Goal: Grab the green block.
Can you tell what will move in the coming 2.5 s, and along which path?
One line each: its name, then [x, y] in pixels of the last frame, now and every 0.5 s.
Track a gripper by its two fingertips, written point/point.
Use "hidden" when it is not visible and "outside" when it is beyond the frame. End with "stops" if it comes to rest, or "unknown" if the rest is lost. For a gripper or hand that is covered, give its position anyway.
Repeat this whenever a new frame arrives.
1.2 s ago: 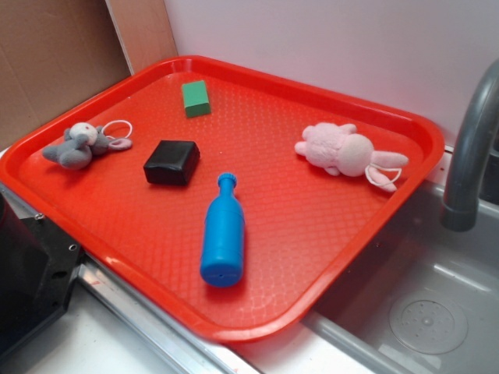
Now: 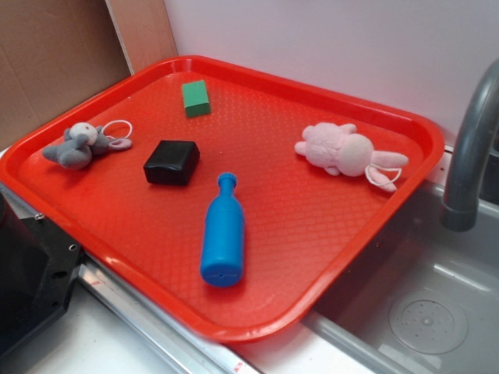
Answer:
robot's right gripper: outside outside [159, 57]/[210, 52] [176, 90]/[223, 86] [175, 103]/[221, 104] [182, 109]/[215, 109]

